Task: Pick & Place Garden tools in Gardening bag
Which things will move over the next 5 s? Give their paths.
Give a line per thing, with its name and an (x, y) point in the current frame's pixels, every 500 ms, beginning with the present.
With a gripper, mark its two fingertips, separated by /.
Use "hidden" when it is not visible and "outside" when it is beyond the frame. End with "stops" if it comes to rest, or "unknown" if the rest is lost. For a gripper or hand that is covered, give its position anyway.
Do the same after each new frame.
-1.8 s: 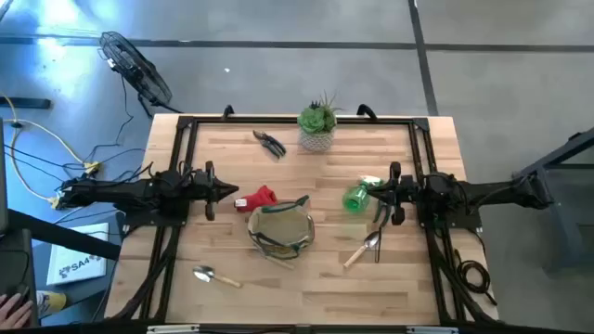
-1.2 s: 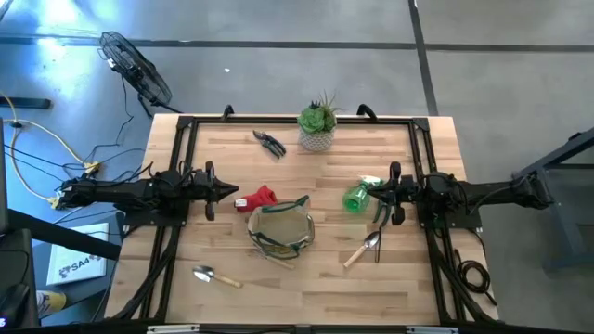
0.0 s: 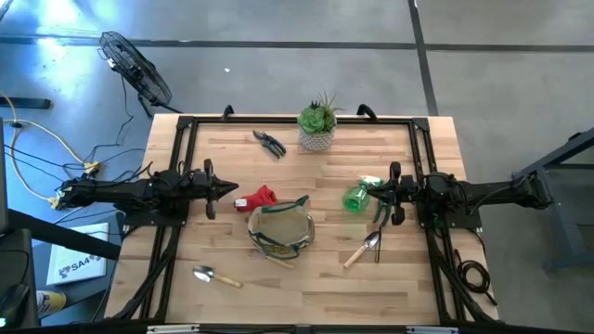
robot's left gripper: (239, 186)/(239, 186) (239, 187)/(239, 187) (239, 187)/(239, 187) (239, 184)/(239, 184) (239, 186)/(239, 186) (239, 189)/(239, 189) (239, 189)/(239, 189) (239, 191)/(239, 191) (239, 193)/(239, 193) (239, 196)/(239, 196) (239, 199)/(239, 199)
robot's right gripper: (366, 192)/(366, 191) (367, 192)/(367, 191) (370, 181)/(370, 179) (376, 169)/(376, 160) (380, 150)/(382, 146) (374, 138)/(381, 141) (364, 157)/(378, 163) (362, 170)/(376, 176) (358, 174)/(372, 178) (359, 175)/(372, 179) (361, 182)/(374, 185)

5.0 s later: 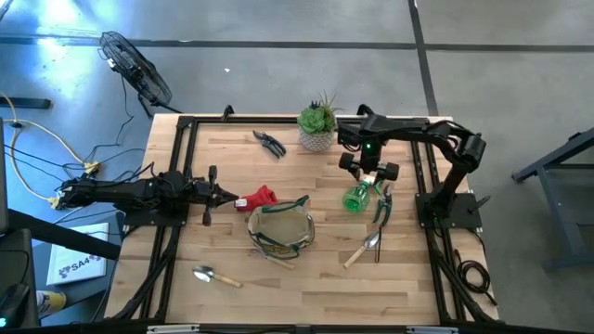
green spray bottle: (359, 195) (359, 196) (360, 197) (360, 198) (362, 199) (354, 197) (335, 198) (321, 204) (306, 208) (291, 215) (284, 219)
robot's left gripper: (239, 199)/(239, 199) (239, 197)/(239, 197) (239, 195)/(239, 195) (239, 194)/(239, 194) (239, 194)/(239, 194) (239, 196)/(239, 196) (239, 196)/(239, 196) (239, 197)/(239, 197) (238, 209)/(238, 209) (237, 220)/(237, 220) (240, 222)/(240, 222)
robot's right gripper: (361, 182)/(374, 185) (357, 191)/(370, 195) (358, 193)/(371, 197) (360, 194)/(368, 196) (360, 196)/(368, 197) (348, 191)/(355, 191) (320, 197)/(323, 192) (308, 199)/(307, 190) (293, 208)/(291, 198) (277, 225)/(274, 216) (276, 228)/(273, 220)

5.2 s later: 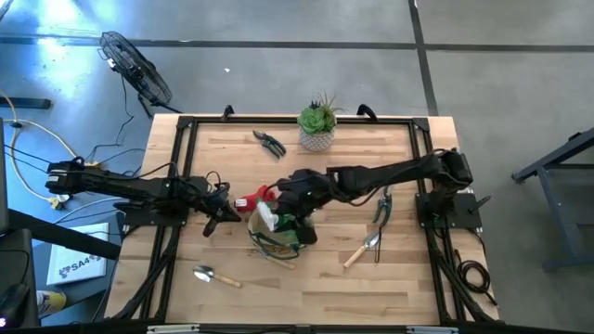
green spray bottle: (284, 220) (291, 220) (297, 220) (297, 221) stops
khaki gardening bag with green handles: (281, 228) (293, 226) (301, 224) stops
robot's right gripper: (275, 231)/(272, 222) (286, 227)/(284, 219) (289, 224)/(288, 216) (289, 225)/(288, 214) (292, 223)/(290, 212) (293, 221)/(292, 210) (297, 206)/(296, 193) (294, 190)/(294, 178) (292, 203)/(291, 192) (292, 220)/(289, 208) (290, 213)/(289, 201)

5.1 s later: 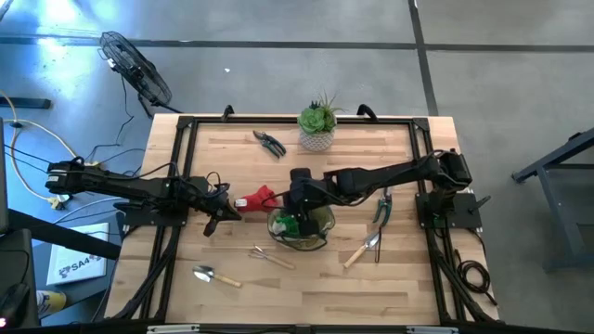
red gardening gloves: (257, 199) (257, 199) (257, 199) (257, 201) (258, 203) (260, 203) (262, 198) (261, 180) (269, 170) (281, 171) (285, 169)
robot's left gripper: (241, 219)/(241, 219) (245, 214)/(245, 214) (241, 188)/(241, 190) (247, 188)/(247, 202) (249, 191)/(250, 205) (249, 193)/(251, 206) (250, 194)/(250, 195) (239, 170)/(240, 171) (262, 147)/(263, 149) (277, 160)/(278, 161) (280, 161)/(280, 162)
robot's right gripper: (288, 213)/(286, 201) (289, 201)/(289, 189) (294, 199)/(295, 187) (298, 205)/(297, 192) (307, 211)/(307, 197) (309, 220)/(309, 206) (309, 220)/(309, 206) (311, 215)/(311, 201) (305, 178)/(311, 166) (288, 184)/(293, 170) (286, 178)/(291, 166)

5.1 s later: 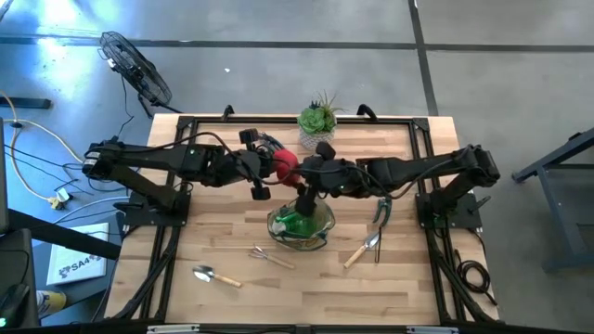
green spray bottle: (295, 222) (295, 222) (295, 222) (295, 222) (295, 222) (295, 222) (294, 223) (293, 225) (290, 228) (282, 234) (279, 238)
red gardening gloves: (285, 168) (289, 163) (290, 166) (299, 171) (306, 193) (314, 215) (317, 218) (314, 220) (307, 223) (298, 229) (293, 232)
khaki gardening bag with green handles: (301, 224) (301, 224) (301, 224) (301, 224) (301, 224) (301, 224) (301, 223) (300, 223) (297, 227) (289, 233) (285, 237)
robot's left gripper: (280, 161)/(280, 162) (282, 168)/(282, 170) (282, 168)/(283, 176) (259, 149)/(262, 160) (235, 150)/(238, 161) (224, 168)/(227, 179) stops
robot's right gripper: (287, 173)/(292, 162) (291, 161)/(295, 154) (296, 161)/(297, 160) (316, 169)/(316, 169) (326, 204)/(326, 203) (325, 207)/(325, 206) (328, 208)/(328, 207) (317, 211)/(317, 211) (307, 215)/(307, 214) (302, 218)/(302, 217) (295, 225)/(295, 224)

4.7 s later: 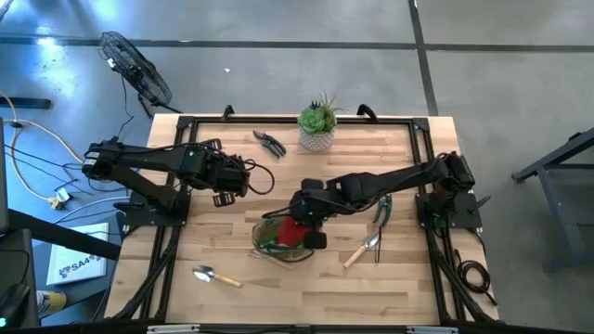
green spray bottle: (279, 237) (278, 239) (278, 242) (278, 246) stops
red gardening gloves: (294, 231) (293, 233) (292, 235) (290, 242) (289, 246) (286, 246) (285, 248) (286, 243) stops
khaki gardening bag with green handles: (286, 236) (285, 238) (283, 240) (284, 245) (285, 248) (284, 248) (283, 249) (282, 244) stops
robot's left gripper: (226, 164)/(229, 175) (227, 164)/(229, 175) (227, 164)/(229, 175) (226, 167)/(229, 178) (226, 168)/(229, 179) (226, 174)/(228, 185) (226, 174)/(228, 185) (229, 175)/(231, 185) (232, 168)/(234, 179) (233, 168)/(235, 179) (241, 169)/(242, 180)
robot's right gripper: (298, 220)/(298, 220) (294, 226)/(294, 224) (293, 232)/(292, 226) (292, 243)/(291, 234) (291, 244)/(290, 235) (288, 244)/(287, 235) (286, 250)/(283, 234) (301, 208)/(304, 190) (350, 193)/(362, 180) (361, 219)/(363, 202) (359, 233)/(353, 217)

